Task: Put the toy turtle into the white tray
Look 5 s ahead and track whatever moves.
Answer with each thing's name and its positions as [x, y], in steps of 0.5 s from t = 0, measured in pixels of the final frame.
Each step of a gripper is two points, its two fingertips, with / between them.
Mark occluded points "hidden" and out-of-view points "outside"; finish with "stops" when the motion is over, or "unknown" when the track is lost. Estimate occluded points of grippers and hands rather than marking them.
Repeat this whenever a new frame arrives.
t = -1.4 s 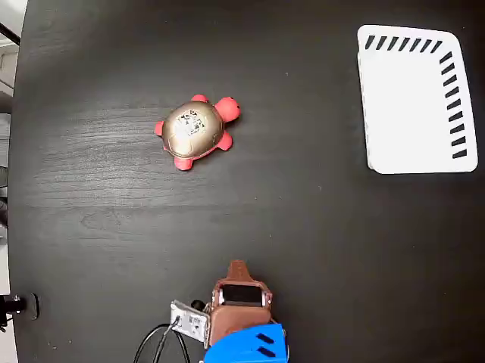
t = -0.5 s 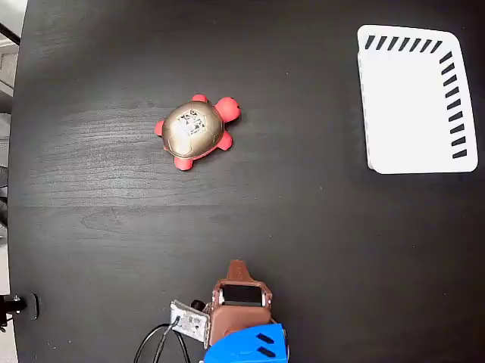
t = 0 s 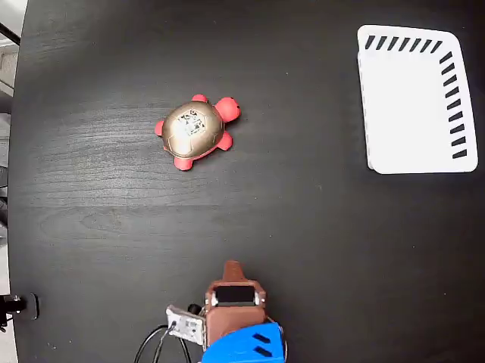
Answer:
red toy turtle with gold shell: [196, 130] [196, 130] [196, 130] [196, 130] [196, 130] [196, 130] [196, 130] [196, 131] [196, 132] [225, 125] [253, 119]
brown robot gripper: [232, 262]/[233, 269] [226, 242]/[227, 250] [220, 222]/[222, 231] [213, 200]/[216, 212] [197, 155]/[210, 191] [181, 111]/[203, 169] [174, 88]/[200, 156] [179, 97]/[201, 155] [185, 107]/[202, 154] [217, 99]/[227, 151] [249, 91]/[251, 147]

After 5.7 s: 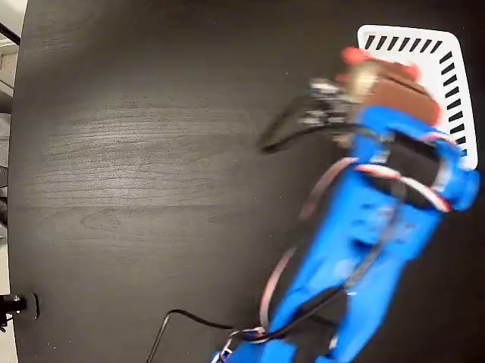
red toy turtle with gold shell: [386, 92] [444, 113] [434, 106] [421, 97] [411, 89] [405, 86] stops
brown robot gripper: [399, 67]/[372, 118] [460, 94]/[426, 133] [450, 86]/[418, 126] [437, 76]/[406, 118] [436, 66]/[402, 113] [431, 65]/[398, 114] [355, 84]/[337, 122] [241, 147]/[240, 163] [224, 223]/[225, 232] [236, 252]/[237, 260] [239, 261]/[240, 268]

